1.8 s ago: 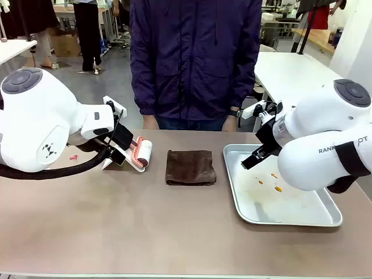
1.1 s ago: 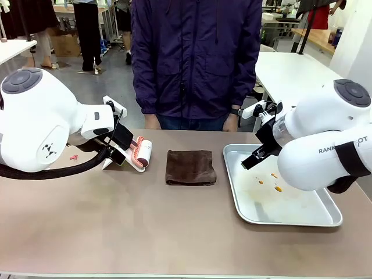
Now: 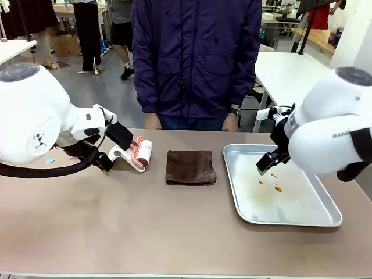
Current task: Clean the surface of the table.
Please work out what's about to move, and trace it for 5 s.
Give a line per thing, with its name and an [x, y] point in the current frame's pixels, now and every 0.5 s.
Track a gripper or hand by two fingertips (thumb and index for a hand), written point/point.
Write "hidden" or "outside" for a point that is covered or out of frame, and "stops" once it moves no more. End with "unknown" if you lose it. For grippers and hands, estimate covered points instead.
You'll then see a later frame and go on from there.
robot's left gripper: [110, 172]/[89, 160] [93, 166]/[69, 168] [14, 127]/[16, 149] outside/[7, 134] [19, 98]/[28, 125] [24, 98]/[31, 124] [21, 100]/[27, 126] [13, 87]/[17, 113] [73, 91]/[67, 112] [106, 103]/[94, 120] [106, 103]/[93, 119]
robot's right gripper: [279, 161]/[258, 170] [291, 166]/[266, 164] [325, 124]/[309, 99] outside outside outside outside outside [309, 152]/[293, 137] [269, 156]/[250, 141] [266, 155]/[246, 141]

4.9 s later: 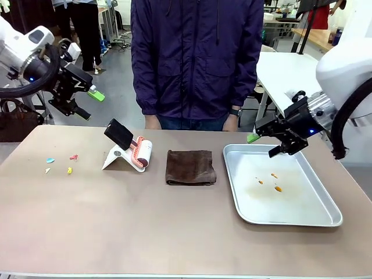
pink lint roller with black handle: [131, 145] [131, 145] [131, 145] [131, 145] [131, 145] [131, 145] [131, 145] [131, 145] [132, 144] [133, 142] [134, 137]
robot's left gripper: [103, 101]/[91, 118] [107, 109]/[92, 126] [107, 117]/[91, 133] [111, 122]/[95, 138] [116, 120]/[100, 136] [117, 119]/[102, 135] [118, 119]/[103, 135] [116, 130]/[115, 131] [119, 128]/[115, 132] [119, 127]/[116, 131] [120, 125]/[116, 128]
robot's right gripper: [268, 155]/[248, 141] [237, 161]/[216, 148] [217, 157]/[197, 145] [220, 162]/[199, 151] [220, 166]/[198, 159] [214, 169]/[192, 163] [213, 169]/[191, 163] [202, 169]/[198, 168] [200, 169]/[199, 169] [199, 169]/[197, 168] [198, 166]/[197, 165]

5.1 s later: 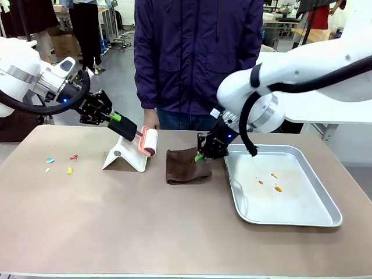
pink lint roller with black handle: [135, 135] [130, 112] [81, 125] [37, 133] [11, 120] [2, 116] stops
brown folded cloth: [188, 166] [217, 141] [259, 117] [302, 105] [348, 143] [365, 158] stops
hand on the left: [159, 126]/[155, 130] [159, 125]/[154, 128] [160, 125]/[155, 129] [161, 125]/[157, 129] [166, 126]/[162, 129] [167, 126]/[162, 130] [162, 127]/[158, 130] [161, 127]/[156, 131] stops
hand on the right: outside [224, 127]/[229, 131] [224, 128]/[229, 131] [225, 129]/[229, 131] [228, 129]/[233, 132] [229, 130]/[234, 133] [225, 129]/[230, 133] [225, 121]/[226, 125] [227, 114]/[225, 118] [232, 114]/[239, 122] [238, 114]/[253, 127]
robot's left gripper: [120, 122]/[117, 125] [112, 101]/[110, 105] [70, 88]/[71, 95] outside outside outside outside stops
robot's right gripper: [198, 163]/[196, 162] [216, 132]/[215, 130] [242, 119]/[242, 116] [324, 78]/[326, 75] outside outside stops

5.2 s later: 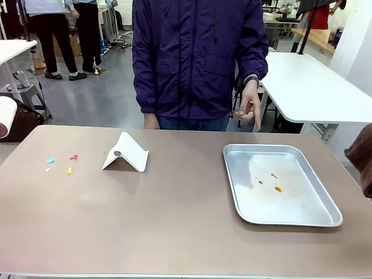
brown folded cloth: [364, 158] [347, 162] [335, 169] [318, 174] [301, 178] [286, 180] [272, 179] [264, 179] [264, 181] [269, 181] [278, 178]
hand on the left: [159, 128]/[154, 133] [160, 128]/[155, 133] [160, 128]/[155, 133] [159, 129]/[155, 134] [157, 129]/[153, 134] [154, 131]/[150, 135] [152, 134]/[147, 139] outside [150, 136]/[145, 141] [157, 135]/[153, 139] [163, 134]/[158, 138]
hand on the right: [240, 114]/[259, 129] [241, 113]/[259, 129] [240, 115]/[259, 130] [239, 116]/[257, 131] [236, 117]/[254, 132] [231, 122]/[244, 133] [226, 131]/[231, 135] [225, 136]/[230, 139] [225, 131]/[230, 135] [226, 131]/[231, 135] [231, 132]/[236, 135]
robot's right gripper: outside [356, 149]/[355, 147] [339, 156]/[337, 155] [318, 162]/[316, 162] [293, 169]/[291, 169] [274, 175]/[272, 174] [260, 174]/[258, 173] [252, 173]/[250, 172] [257, 180]/[255, 180] [264, 182]/[262, 182] [278, 179]/[276, 178]

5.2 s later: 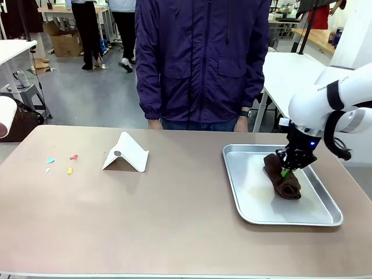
pink lint roller with black handle: [2, 117] [2, 117] [2, 117] [2, 117] [2, 117] [2, 117] [2, 117] [2, 117] [2, 118] [4, 133] [8, 148]
brown folded cloth: [282, 177] [296, 169] [309, 159] [320, 135] [323, 130] stops
hand on the left: [164, 133]/[159, 138] [168, 133]/[163, 138] [172, 133]/[167, 137] stops
robot's right gripper: [284, 177]/[282, 176] [303, 165]/[301, 164] [311, 151]/[310, 150] [325, 128]/[325, 126] [331, 120]/[332, 117] stops

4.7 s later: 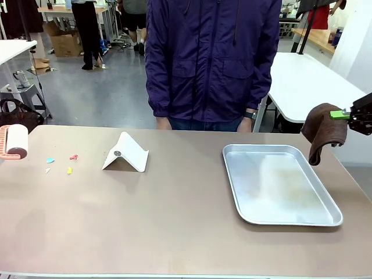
pink lint roller with black handle: [6, 142] [9, 152] [13, 159] [17, 161] [24, 160] [31, 159] [48, 155] [57, 147] [57, 136] [27, 136] [10, 149]
robot's left gripper: outside outside outside outside outside outside [23, 149]/[21, 154] [34, 141]/[33, 146] [35, 129]/[35, 135] outside outside

